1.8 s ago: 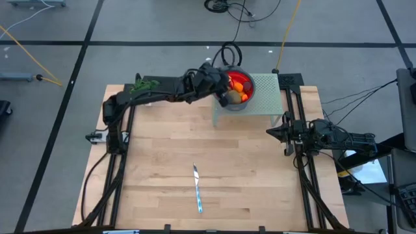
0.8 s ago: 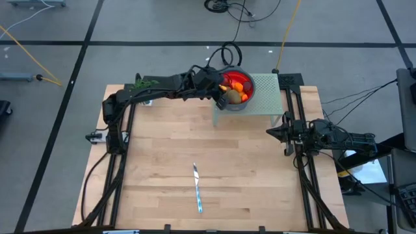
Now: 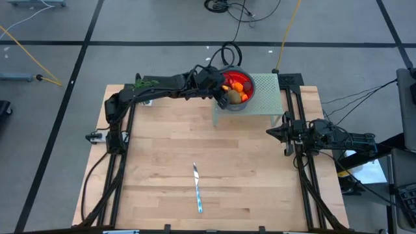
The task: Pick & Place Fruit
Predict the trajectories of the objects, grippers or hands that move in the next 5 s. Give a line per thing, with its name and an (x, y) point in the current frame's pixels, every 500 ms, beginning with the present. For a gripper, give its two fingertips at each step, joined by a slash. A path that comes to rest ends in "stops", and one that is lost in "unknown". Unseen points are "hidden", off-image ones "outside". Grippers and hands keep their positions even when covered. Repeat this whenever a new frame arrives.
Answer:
robot's left gripper: (224, 88)/(226, 91) (223, 90)/(226, 92) (222, 89)/(227, 94) (220, 82)/(226, 87) (210, 108)/(215, 112) (198, 145)/(204, 150) (191, 166)/(198, 169) (191, 180)/(198, 180) (194, 186)/(200, 186) (195, 184)/(202, 184) (189, 185)/(196, 184)

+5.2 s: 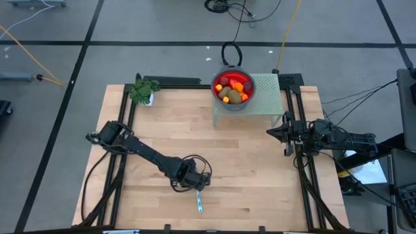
silver table knife: (198, 188) (196, 188) (194, 184) (195, 180) (196, 177) (199, 175) (200, 173) (201, 171) stops
robot's left gripper: (189, 184)/(195, 184) (190, 184)/(191, 184) (192, 177)/(193, 177) (194, 176)/(194, 176) (195, 172)/(195, 172) (197, 172)/(197, 172) (201, 169)/(201, 169) (201, 165)/(201, 165) stops

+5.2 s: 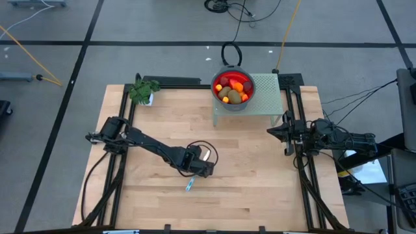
silver table knife: (199, 170) (199, 170) (199, 170) (199, 169) (198, 168) (201, 161) (210, 148) (219, 135) (221, 129) stops
robot's left gripper: (201, 166)/(201, 166) (198, 165)/(204, 166) (195, 169)/(202, 172) (194, 169)/(196, 170) (196, 168)/(196, 168) (199, 162)/(200, 162) (210, 150)/(211, 150) (220, 137)/(221, 137) (221, 130)/(222, 130) stops
robot's right gripper: (267, 131)/(267, 131) (267, 131)/(267, 131) (267, 131)/(267, 131) (267, 130)/(267, 130) (267, 130)/(267, 130) (267, 131)/(267, 131) (266, 137)/(266, 137) (254, 150)/(254, 150) (239, 157)/(238, 154) (227, 154)/(228, 144) (225, 146)/(227, 137)

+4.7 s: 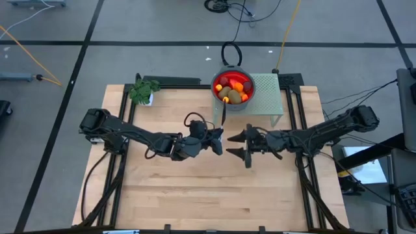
silver table knife: (222, 127) (222, 125) (222, 126) (222, 127) (222, 127) (230, 122) (251, 108) (266, 99) (268, 95) (266, 92) (263, 92)
robot's left gripper: (222, 128)/(223, 129) (222, 126)/(223, 127) (221, 128)/(222, 128) (221, 128)/(222, 129) (223, 130)/(223, 131) (223, 129)/(224, 130) (223, 134)/(224, 135) (228, 140)/(229, 141) (230, 138)/(230, 139) stops
robot's right gripper: (226, 149)/(227, 140) (224, 146)/(225, 137) (215, 146)/(217, 138) (216, 143)/(217, 142) (219, 144)/(220, 143) (230, 137)/(230, 136) (249, 124)/(250, 124) (267, 116)/(267, 116) (266, 113)/(267, 112) (261, 108)/(261, 109) (259, 107)/(259, 108)

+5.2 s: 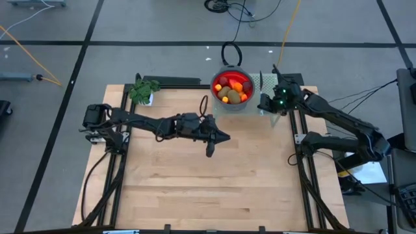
robot's right gripper: (257, 107)/(258, 107) (257, 106)/(258, 106) (257, 105)/(259, 106) (257, 105)/(259, 106) (258, 104)/(259, 104) (261, 101)/(262, 101) (257, 100)/(258, 99) (255, 100)/(256, 99) (255, 99)/(255, 99) (258, 98)/(258, 98) (259, 96)/(260, 96)

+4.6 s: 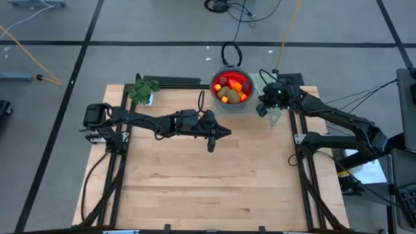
silver table knife: (258, 95) (260, 96) (261, 96) (263, 99) (262, 102) (263, 101) (266, 101) (270, 102) stops
robot's right gripper: (258, 98)/(258, 98) (261, 97)/(261, 97) (262, 104)/(265, 100) (262, 107)/(267, 103) (264, 107)/(266, 105) (267, 105)/(268, 104) (268, 105)/(270, 104) (274, 104)/(276, 103) (272, 106)/(274, 106) (268, 107)/(270, 107) (267, 106)/(270, 107)

